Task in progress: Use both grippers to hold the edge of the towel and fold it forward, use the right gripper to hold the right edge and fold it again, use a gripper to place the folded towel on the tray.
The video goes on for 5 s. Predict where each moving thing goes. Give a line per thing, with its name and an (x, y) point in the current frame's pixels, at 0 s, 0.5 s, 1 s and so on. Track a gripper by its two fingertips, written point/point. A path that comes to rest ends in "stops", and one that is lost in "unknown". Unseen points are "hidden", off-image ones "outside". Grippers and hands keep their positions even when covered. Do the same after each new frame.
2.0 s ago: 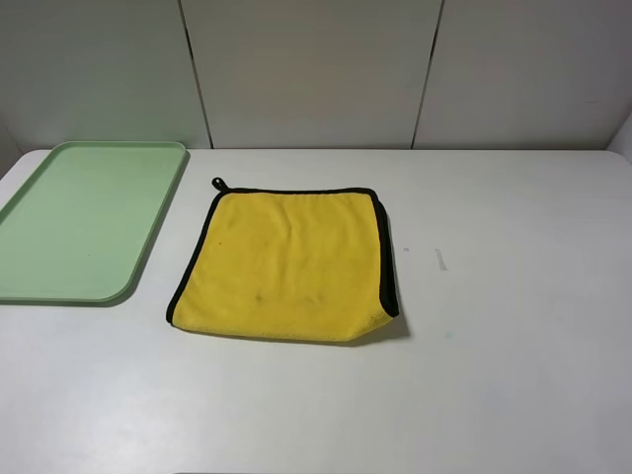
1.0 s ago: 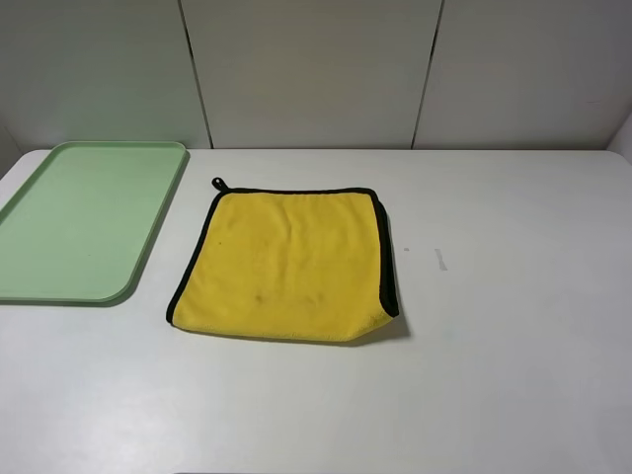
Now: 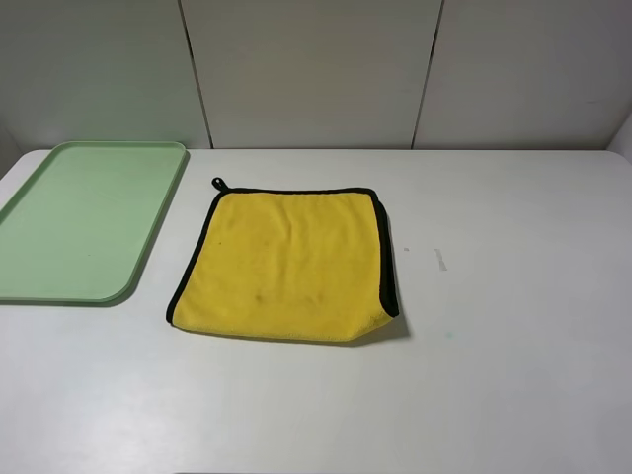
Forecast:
left gripper: outside outside outside (96, 278)/(91, 183) (140, 311)/(162, 228) (165, 338)/(200, 266) (173, 347)/(212, 281) stops
right gripper: outside outside (548, 229)/(603, 146) (452, 245)/(481, 158) (415, 299)/(412, 213) (400, 325)/(390, 245) (396, 337)/(385, 261) (391, 335)/(382, 263) (374, 338)/(363, 266) (358, 343)/(345, 271) (365, 349)/(345, 279)

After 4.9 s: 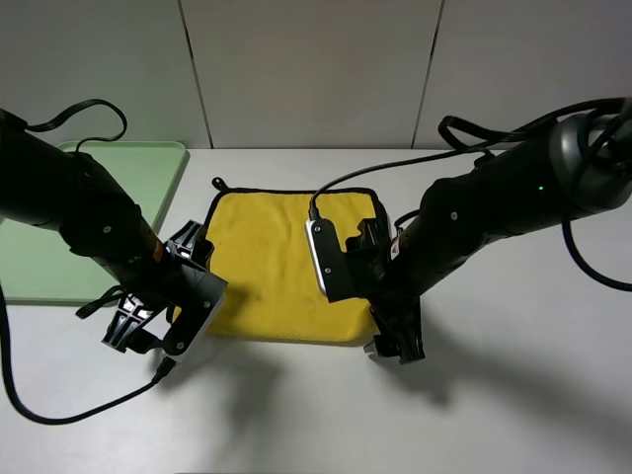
left gripper: (175, 347)/(216, 282) (175, 345)/(214, 284) (181, 327)/(209, 284) (187, 310)/(203, 284) (194, 292)/(197, 283) (176, 279)/(179, 270) (159, 266)/(161, 256) (170, 258)/(171, 248) (189, 251)/(190, 243) (205, 249)/(206, 241) (212, 269)/(218, 222)
right gripper: (363, 349)/(345, 278) (370, 351)/(346, 283) (375, 334)/(358, 285) (380, 318)/(371, 288) (385, 301)/(383, 290) (391, 285)/(390, 274) (397, 269)/(397, 259) (394, 257)/(394, 247) (387, 245)/(388, 237) (381, 239)/(382, 231) (377, 253)/(381, 212)

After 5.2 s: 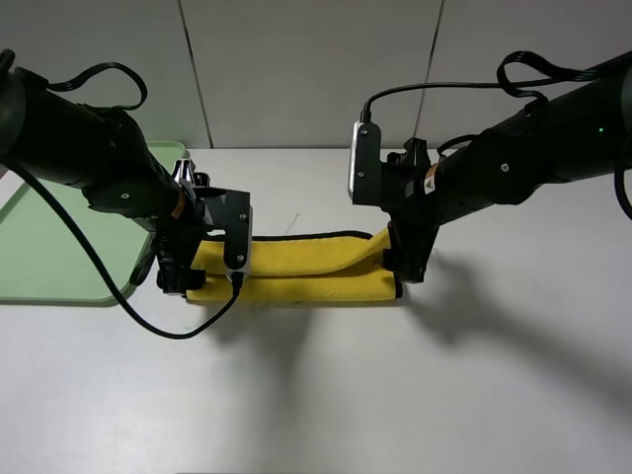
left gripper: (214, 282)/(223, 208) (217, 282)/(225, 207) (221, 281)/(227, 206) (227, 277)/(232, 203) (234, 273)/(237, 199) (242, 267)/(243, 195) (243, 267)/(244, 195) (243, 267)/(244, 195) (243, 267)/(244, 195) (243, 267)/(244, 194) (246, 261)/(247, 189)
right gripper: (375, 262)/(380, 199) (373, 259)/(381, 197) (370, 250)/(385, 188) (378, 227)/(410, 158) (435, 209)/(489, 132) (530, 190)/(610, 101) outside outside outside outside outside

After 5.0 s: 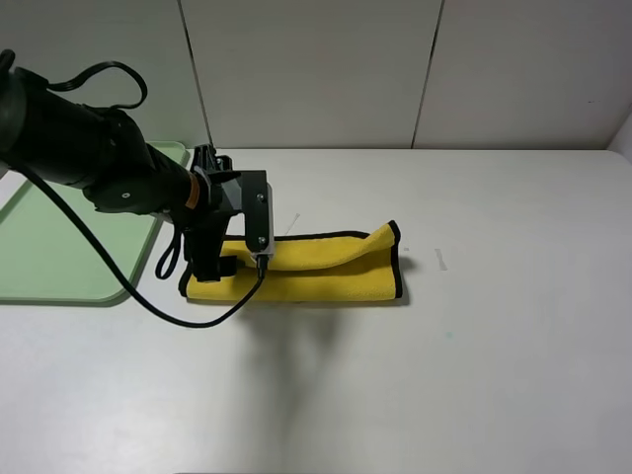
yellow towel with black trim: (294, 268) (293, 263) (293, 260) (293, 260) (293, 260) (293, 260) (293, 260) (303, 255) (282, 253) (252, 252) (246, 244)
left gripper: (245, 265)/(246, 193) (247, 229)/(241, 159) (220, 208)/(208, 142) (215, 234)/(139, 206) (222, 266)/(144, 244) (228, 283)/(159, 265) (228, 283)/(166, 267) (227, 274)/(200, 267) (204, 258)/(188, 254) (174, 241)/(164, 238) (188, 211)/(179, 208)

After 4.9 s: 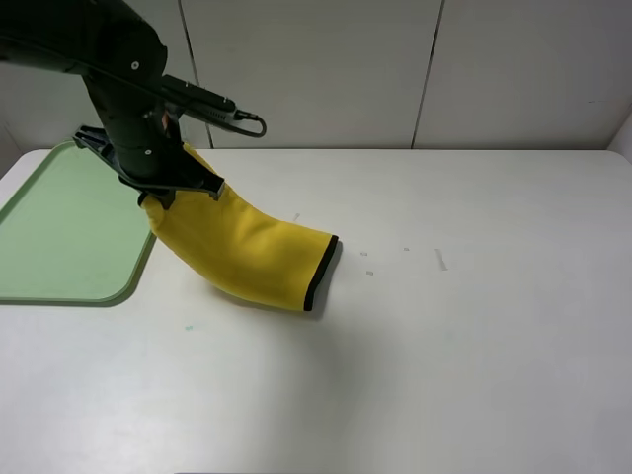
yellow towel with black trim: (239, 242) (269, 251) (284, 259) (295, 270) (299, 274) (300, 279) (300, 279) (306, 276) (314, 272) (313, 270) (241, 249)
left gripper: (171, 209)/(162, 206) (242, 218)/(233, 213) (286, 259)/(277, 254) (318, 285)/(261, 241) (324, 286)/(249, 221) (290, 244)/(205, 188) (279, 264)/(204, 219) (286, 273)/(240, 246) (295, 277)/(279, 270) (293, 276)/(284, 272) (222, 249)/(214, 245)

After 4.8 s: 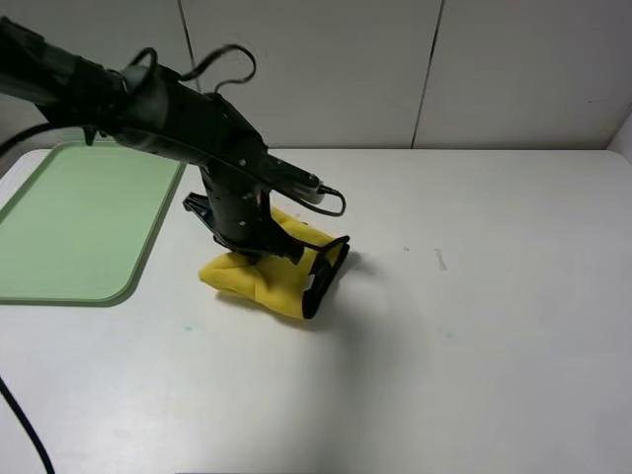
yellow towel with black trim: (276, 263) (187, 229) (112, 217) (83, 219) (80, 223) (78, 226) stops
left gripper: (257, 264)/(248, 260) (171, 226)/(162, 223) (97, 212)/(88, 210) (71, 215)/(62, 213) (79, 208)/(51, 199) (92, 195)/(34, 176) (106, 183)/(17, 153) (73, 222)/(9, 187) (31, 272)/(3, 232) outside outside

